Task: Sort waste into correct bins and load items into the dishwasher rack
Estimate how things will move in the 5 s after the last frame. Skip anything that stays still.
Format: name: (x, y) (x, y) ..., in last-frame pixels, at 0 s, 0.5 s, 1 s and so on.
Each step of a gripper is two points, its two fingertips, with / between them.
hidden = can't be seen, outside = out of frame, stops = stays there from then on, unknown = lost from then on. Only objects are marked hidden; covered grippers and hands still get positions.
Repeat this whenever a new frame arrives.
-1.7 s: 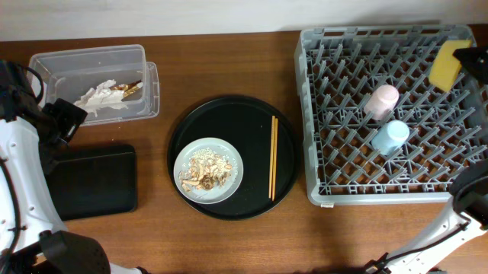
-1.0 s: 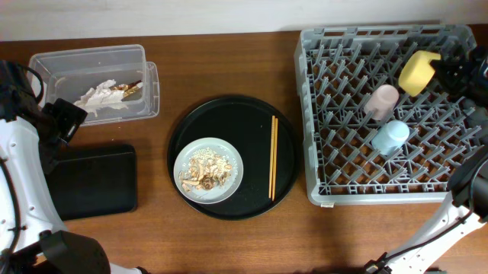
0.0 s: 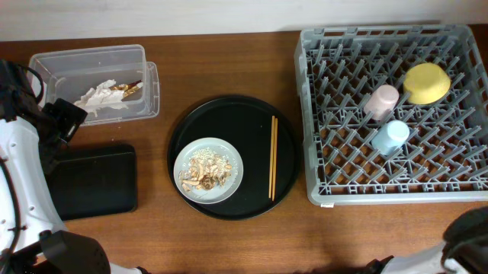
yellow bowl: (427, 84) (427, 84) (429, 84) (433, 86) (432, 86) (433, 88) (435, 94) stops
robot's right gripper: outside (433, 65)/(433, 65) (437, 78)/(438, 78) (454, 79)/(455, 80) (439, 62)/(440, 62) (434, 82)/(434, 83) (454, 81)/(455, 81) (451, 90)/(452, 90) (458, 84)/(460, 86) (323, 76)/(356, 86) (289, 119)/(314, 120)

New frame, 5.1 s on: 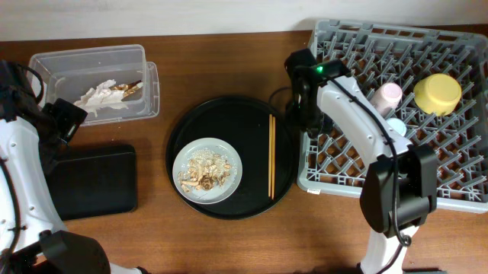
robot's right gripper: (293, 131)/(316, 133) (301, 154)/(315, 155) (310, 170)/(324, 169) (316, 179)/(330, 178) (330, 169)/(344, 168) (287, 133)/(324, 135) (255, 130)/(277, 132) (260, 138)/(272, 140) (259, 140)/(271, 142) stops

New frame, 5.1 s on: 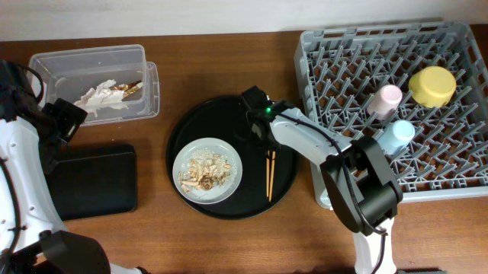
first wooden chopstick: (268, 156) (279, 142) (321, 102) (333, 107) (324, 123) stops
second wooden chopstick: (273, 160) (272, 161) (272, 161) (272, 161) (272, 161) (272, 161) (272, 161) (274, 158) (314, 107) (330, 94) (326, 112)
robot's right gripper: (262, 143)/(270, 144) (269, 138)/(269, 138) (341, 77)/(341, 77) (331, 88)/(333, 88) (308, 102)/(316, 103) (275, 127)/(285, 127) (270, 151)/(276, 152) (273, 153)/(273, 153) (325, 72)/(325, 73) (323, 81)/(326, 81) (316, 94)/(342, 94)

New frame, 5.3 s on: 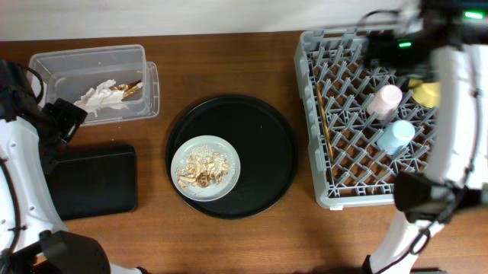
pale grey plate: (205, 168) (205, 168) (205, 168) (205, 168) (205, 168) (205, 168) (205, 168) (201, 174) (190, 158) (136, 150) (104, 153)
food scraps: (203, 168) (203, 168) (203, 168) (203, 168) (203, 168) (203, 168) (202, 168) (197, 173) (186, 158) (135, 152) (103, 156)
robot's left gripper: (58, 161)/(81, 123) (58, 161)/(81, 123) (90, 165)/(109, 127) (190, 145)/(230, 134) (223, 155)/(244, 152) (238, 163)/(250, 162) (235, 166)/(243, 165) (233, 172)/(233, 172) (226, 155)/(226, 155) (167, 134)/(167, 134) (130, 126)/(130, 126)
robot's right gripper: (368, 58)/(410, 68) (453, 58)/outside stops

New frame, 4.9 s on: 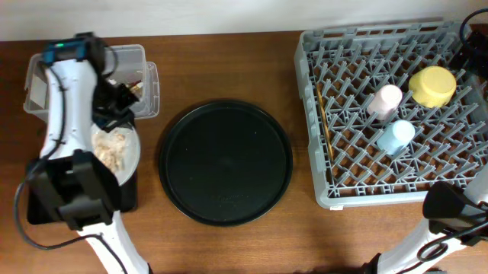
pale grey plate: (102, 152) (110, 156) (105, 156) (104, 159) (88, 153) (115, 150) (193, 144) (212, 148) (216, 154) stops
food scraps: (103, 153) (101, 166) (96, 176) (97, 179) stops
robot's left gripper: (135, 127)/(135, 127) (121, 125)/(121, 125) (93, 121)/(93, 121) (89, 133)/(89, 133) (63, 128)/(63, 128) (120, 119)/(120, 119) (242, 135)/(242, 135) (235, 143)/(235, 143) (242, 151)/(254, 151) (175, 112)/(205, 104) (81, 118)/(117, 94)
robot's right gripper: (452, 58)/outside (452, 58)/outside (452, 58)/outside (452, 58)/outside (452, 58)/outside (452, 58)/outside (453, 59)/outside (453, 59)/outside (453, 59)/outside (453, 59)/outside (434, 50)/(471, 74)

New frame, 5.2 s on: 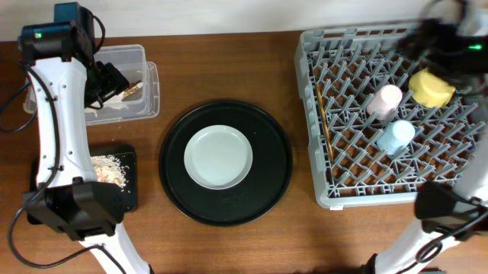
pale grey plate: (218, 157) (218, 157) (218, 157) (215, 158) (238, 129) (305, 70) (339, 54) (324, 61) stops
robot's right gripper: (383, 47)/(413, 65) (233, 124)/(263, 111) (244, 150)/(264, 150) (244, 157)/(250, 157) (254, 157)/(254, 157) (381, 57)/(381, 57) (373, 54)/(374, 54) (365, 53)/(365, 53) (332, 68)/(346, 68) (341, 68)/(393, 71) (344, 154)/(396, 155)

